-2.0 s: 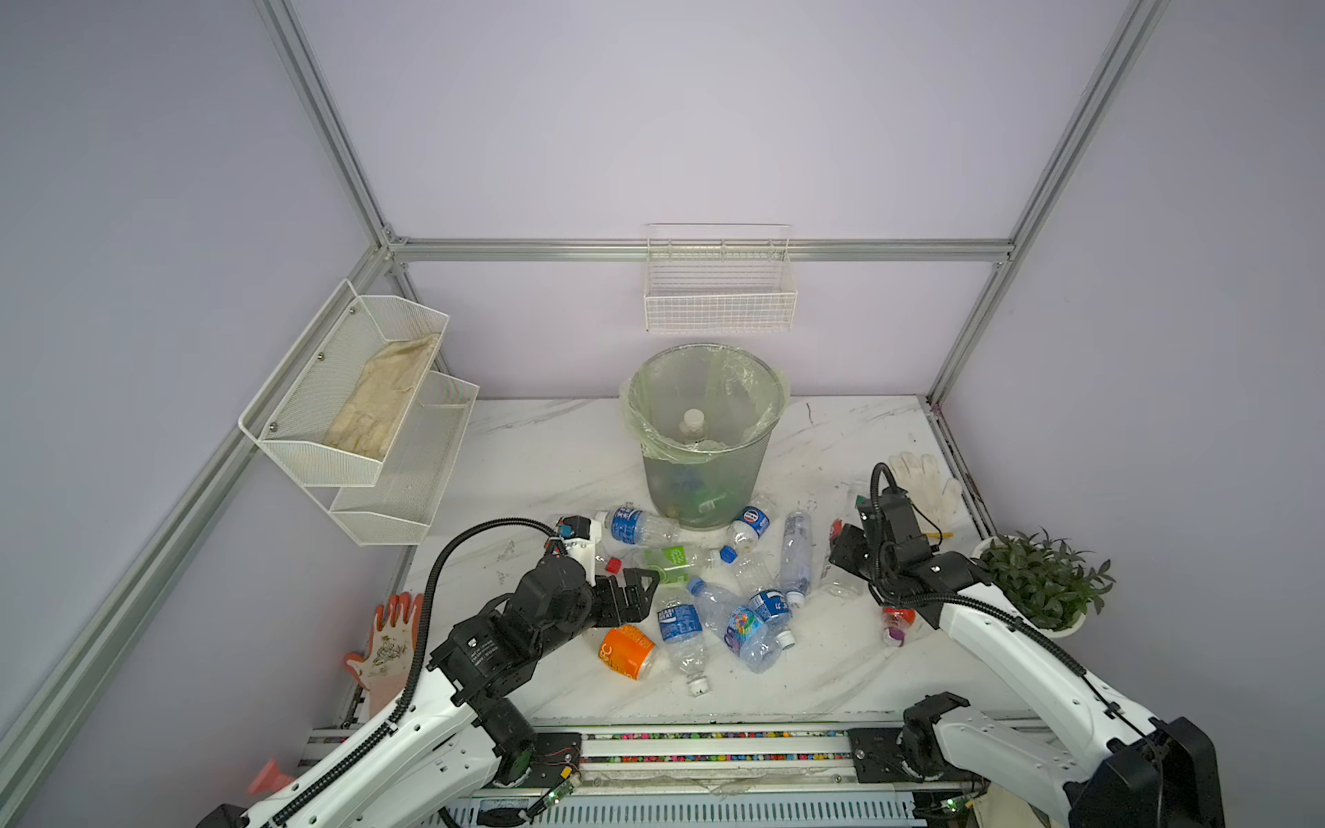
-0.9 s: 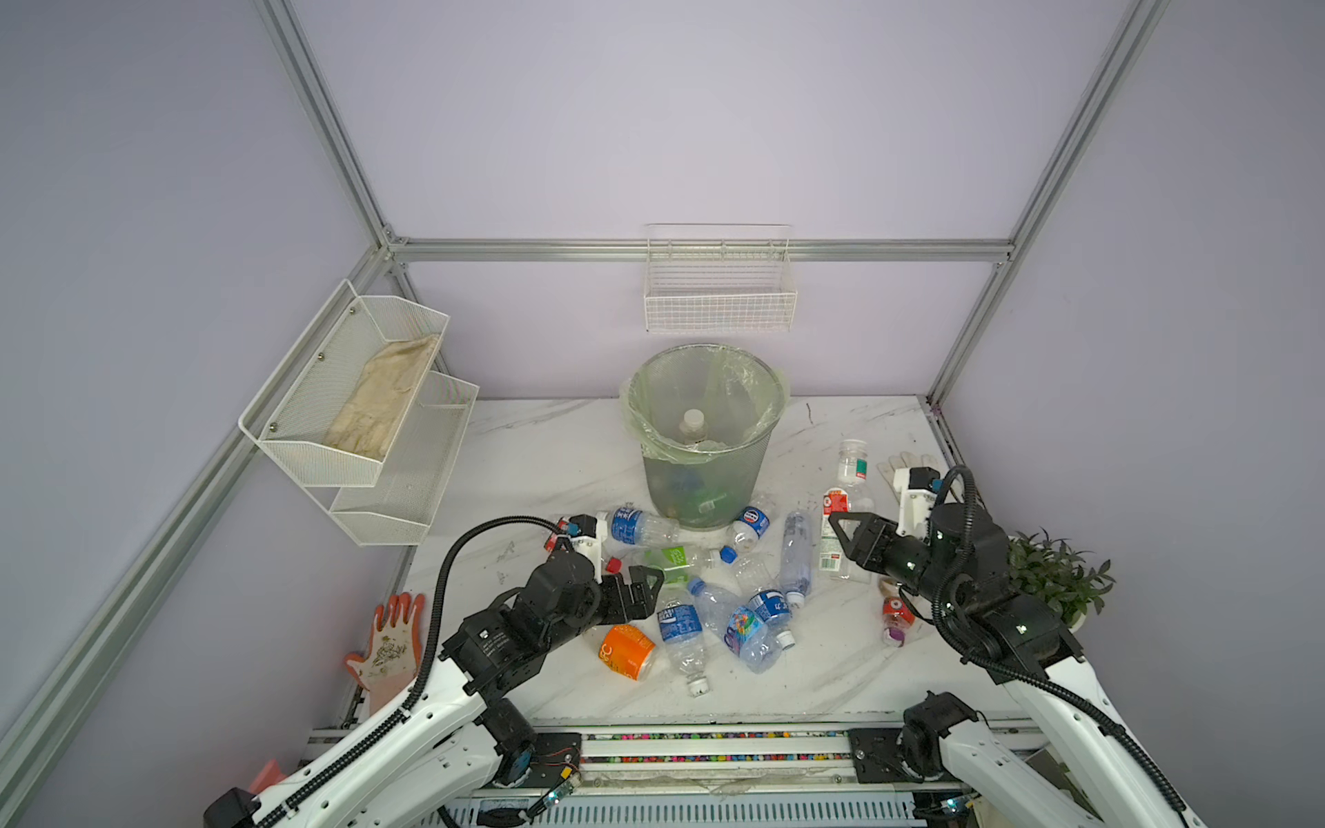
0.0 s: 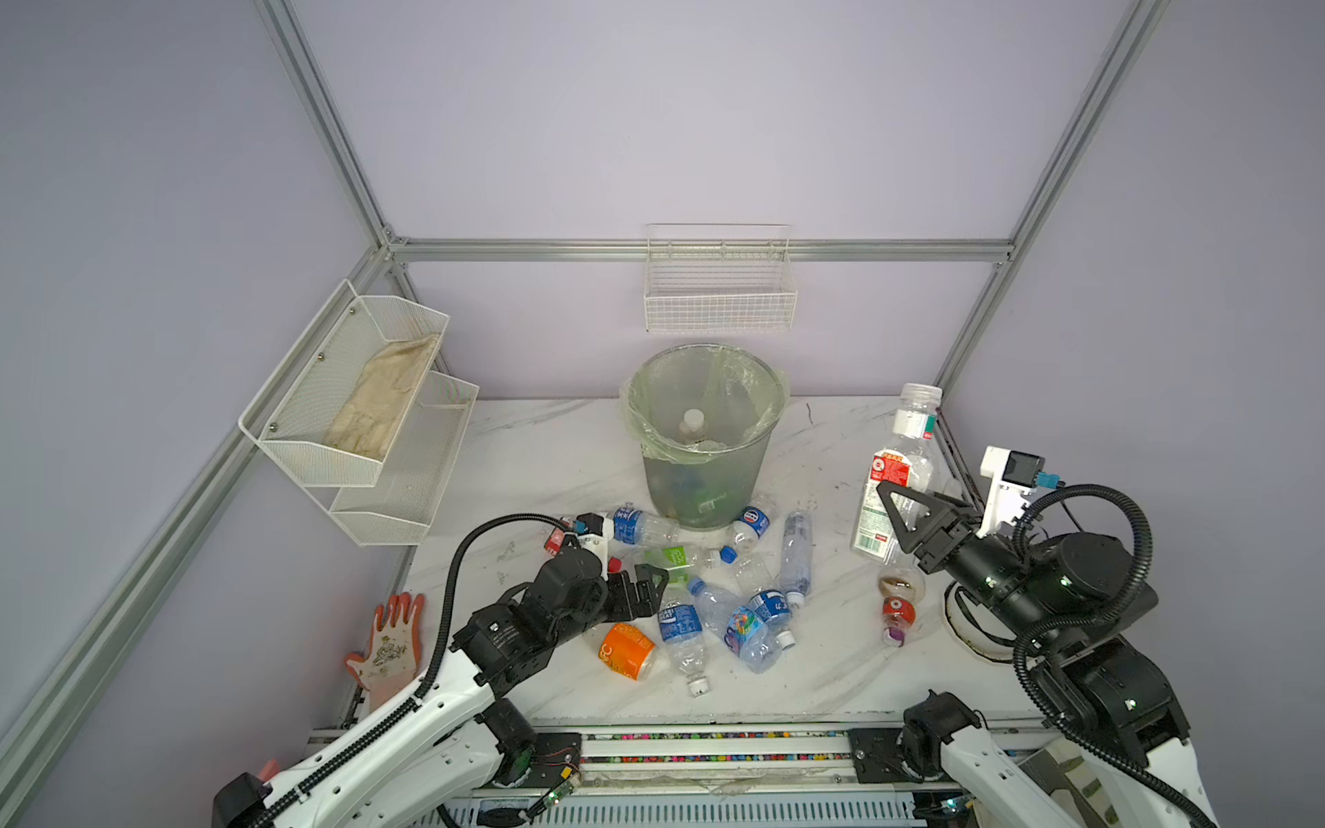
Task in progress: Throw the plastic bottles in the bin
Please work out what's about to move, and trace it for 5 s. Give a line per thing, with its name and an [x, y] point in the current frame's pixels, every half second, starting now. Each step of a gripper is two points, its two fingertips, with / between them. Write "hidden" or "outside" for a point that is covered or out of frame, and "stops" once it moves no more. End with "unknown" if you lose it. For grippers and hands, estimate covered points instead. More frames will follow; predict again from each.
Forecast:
clear bottle with red and white label: [896, 474] [920, 479] [919, 479] [898, 461] [857, 425] [809, 417] [756, 428] [714, 437] hidden hidden hidden
robot's right gripper: [879, 484]/[894, 484] [900, 489]/[912, 484] [903, 493]/[913, 486] [883, 480]/[893, 474] [846, 449]/[858, 447] [771, 361]/[786, 368] [724, 378]/[763, 392] [760, 388]/[795, 399] [780, 431]/[807, 447] [800, 461]/[825, 479] [846, 508]/[887, 545]

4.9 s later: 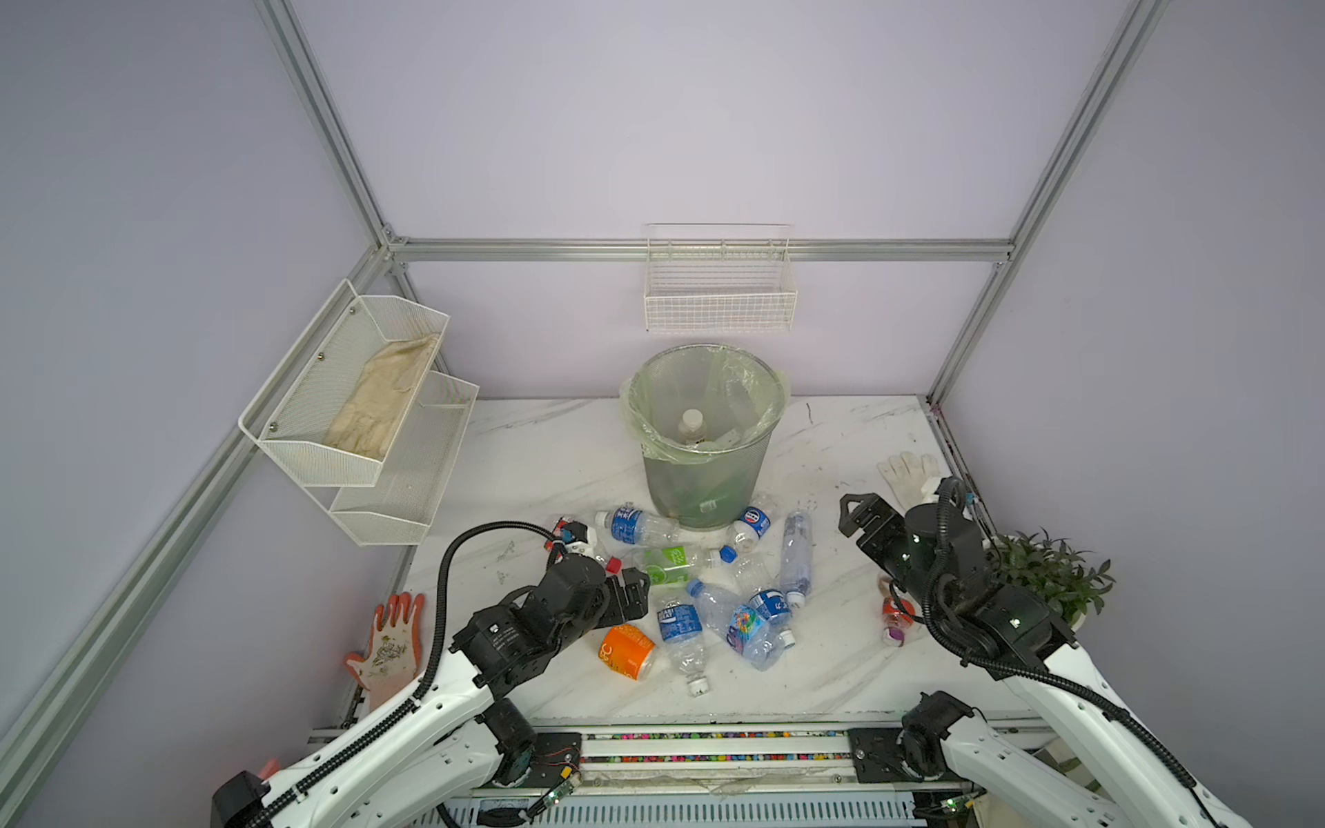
red-label bottle with purple cap: [898, 600] [898, 600] [898, 600] [898, 600] [888, 598] [878, 596] [869, 594] stops
robot's right gripper: [843, 498]/[882, 533] [858, 547]/[904, 589] [873, 566]/[919, 608] [891, 561]/[933, 603] [866, 556]/[907, 594] [845, 531]/[885, 565] [864, 516]/[888, 566] [859, 535]/[870, 593] [852, 552]/[857, 609] [866, 552]/[867, 607] [851, 561]/[853, 603]

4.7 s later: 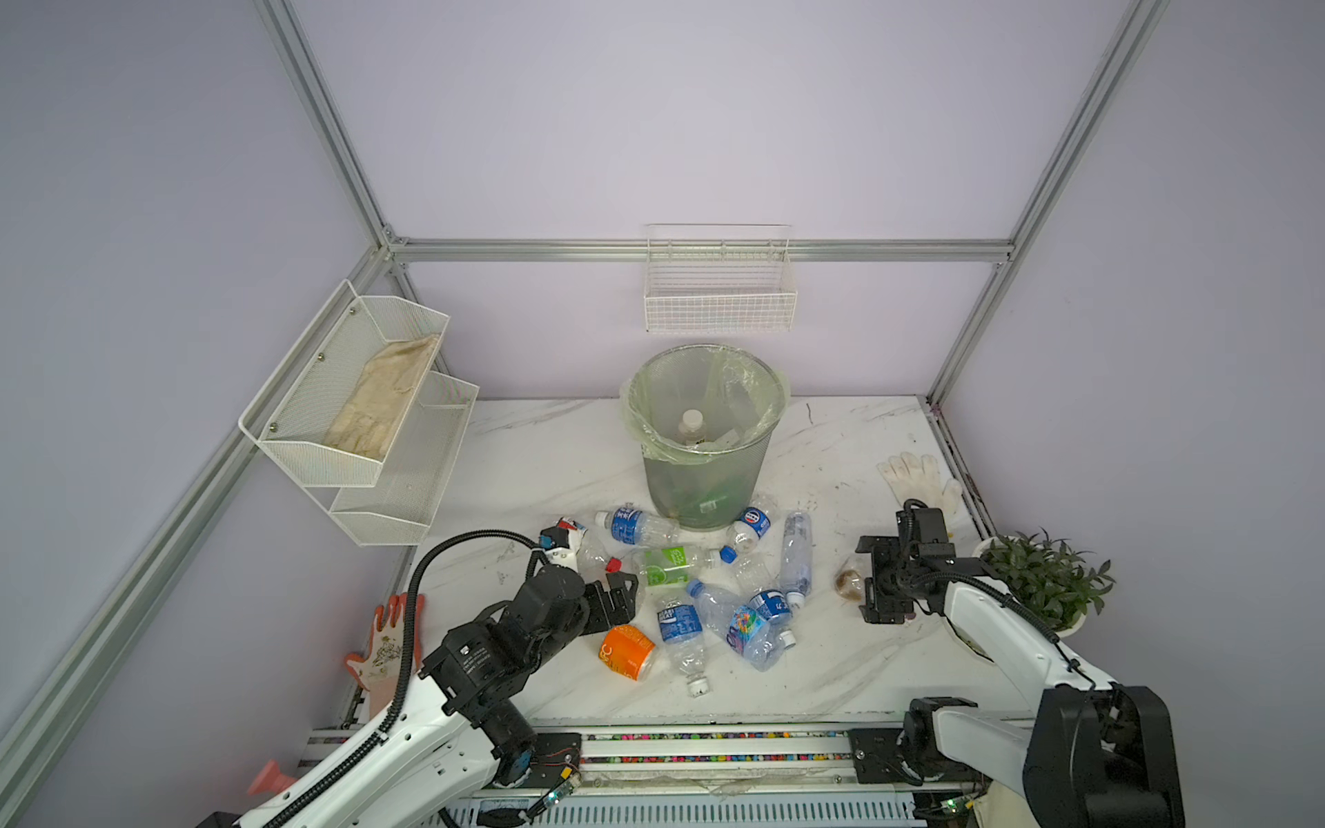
red-label bottle with purple cap: [872, 592] [874, 581] [872, 546] [837, 473] [798, 480] [771, 450] [709, 399] [707, 433] [706, 445] stops
robot's right gripper: [859, 553]/[861, 606] [851, 563]/[853, 603] [850, 520]/[851, 557] [813, 467]/[823, 480] [750, 498]/[783, 496] [727, 472]/[768, 467] [663, 406]/[719, 405] [710, 396]/[768, 397] [748, 452]/[800, 455] [785, 488]/[827, 499] [774, 513]/[816, 526]

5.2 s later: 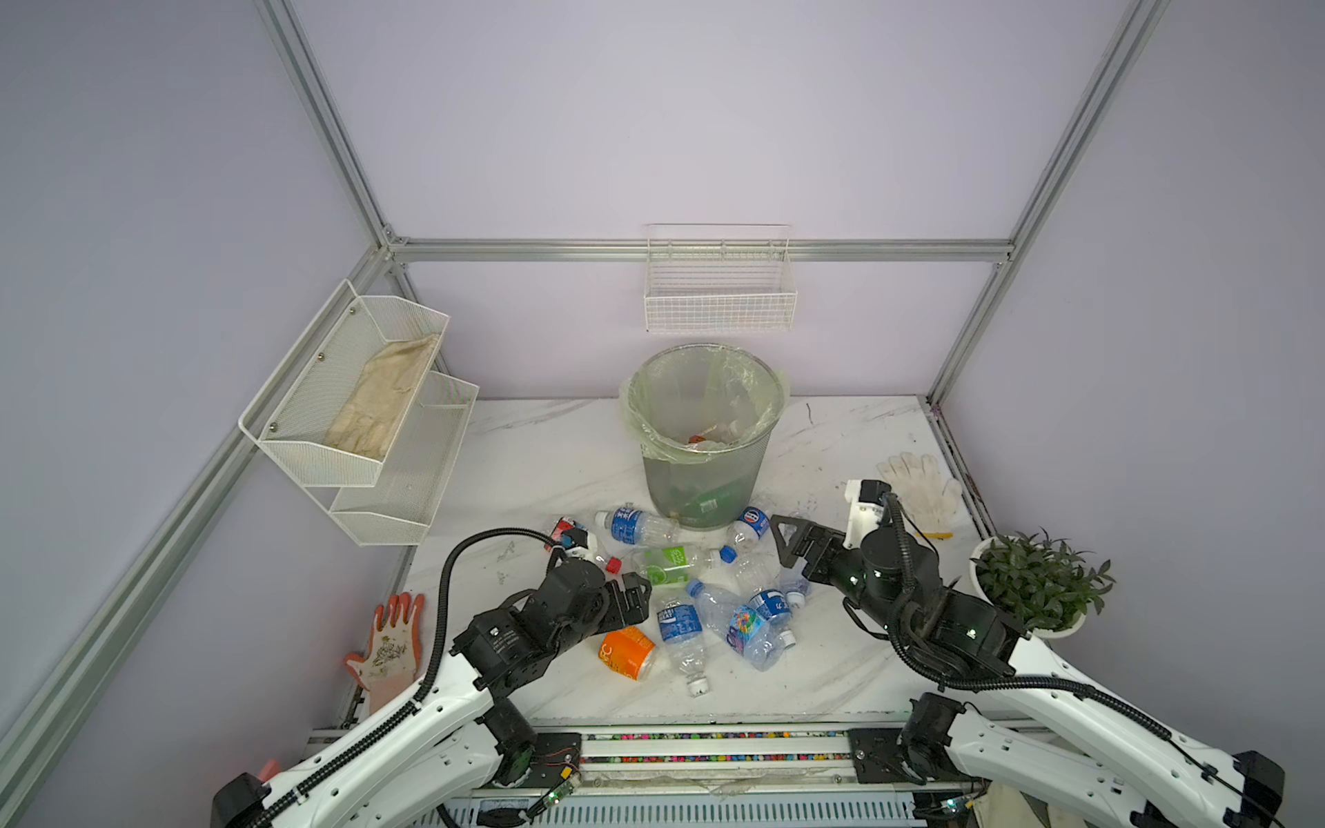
robot's left gripper: [599, 599]/[649, 586] [605, 601]/[655, 588] [604, 605]/[654, 590] [576, 631]/[626, 606] [581, 642]/[629, 615] [595, 640]/[628, 621] [600, 633]/[622, 620] [585, 645]/[623, 622] [592, 660]/[630, 639] [596, 670]/[627, 654] [603, 650]/[627, 637]
robot's right gripper: [772, 519]/[813, 531] [770, 526]/[812, 539] [764, 530]/[807, 542] [764, 533]/[807, 545] [765, 534]/[807, 547] [765, 535]/[807, 549] [769, 539]/[811, 554] stops

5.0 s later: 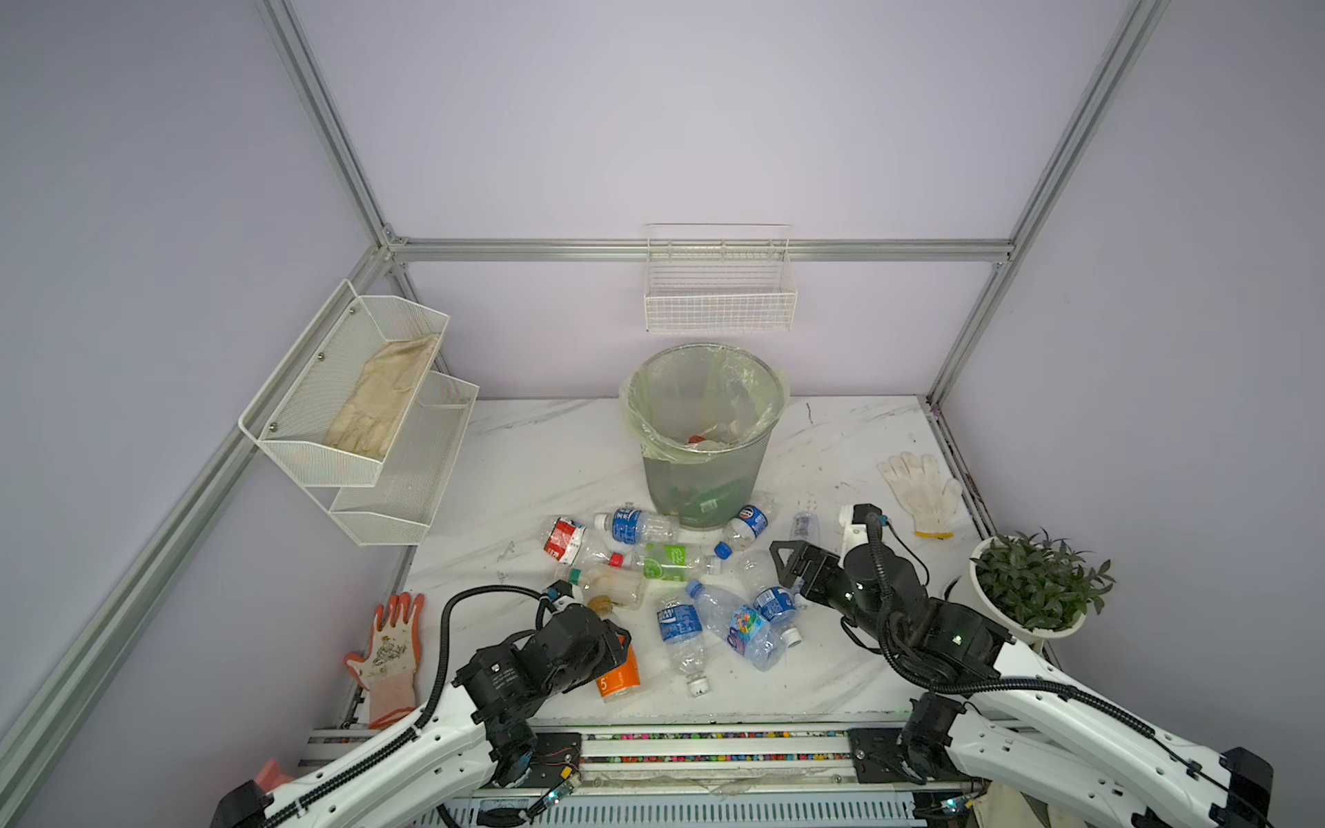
orange-label bottle with yellow cap: [613, 650] [576, 530] [518, 400] [536, 339] [660, 281] [689, 422] [669, 420] stops
robot's left gripper: [603, 650]/[627, 637] [567, 520]/[597, 516] [516, 377]/[556, 382] [487, 327]/[530, 334] [640, 266]/[685, 274] [697, 322]/[761, 337] [550, 285]/[629, 301] [561, 426]/[627, 439] [548, 516]/[607, 521] [541, 547]/[599, 549] [541, 554]/[598, 554]
robot's right gripper: [772, 546]/[814, 562] [773, 547]/[815, 564] [788, 550]/[830, 568] [791, 550]/[832, 568] [791, 552]/[832, 570] [806, 554]/[843, 574] [792, 564]/[831, 583] [780, 569]/[822, 586] [760, 585]/[806, 593] [738, 600]/[782, 598] [724, 615]/[765, 608]

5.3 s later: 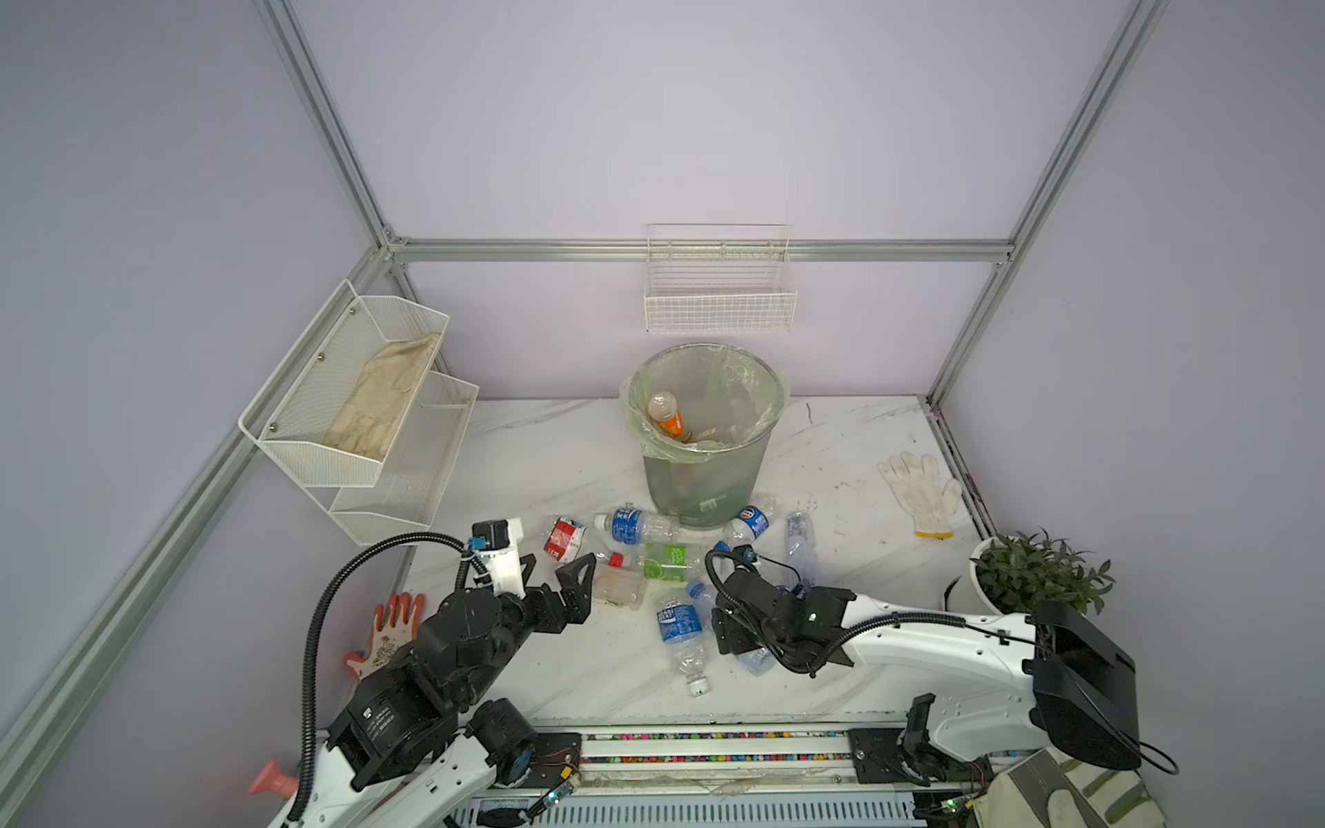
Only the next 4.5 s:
blue-capped bottle with colourful label: [735, 629] [725, 631] [726, 624] [729, 600] [748, 575] [821, 547] [832, 479] [785, 425] [739, 428] [702, 431]
robot's left gripper: [538, 557]/[595, 557] [532, 564]/[588, 563] [529, 568]/[585, 567] [529, 569]/[585, 567] [531, 569]/[587, 566] [534, 566]/[591, 564] [535, 565]/[592, 563] [534, 567]/[590, 565] [521, 580]/[577, 577] [531, 577]/[588, 573]
robot's right gripper: [713, 624]/[754, 614] [714, 633]/[735, 626] [718, 626]/[731, 622] [719, 604]/[732, 601] [740, 580]/[750, 577] [815, 554]/[821, 551] [851, 515]/[858, 514] [722, 368]/[766, 372] [715, 397]/[777, 393] [741, 426]/[801, 423]

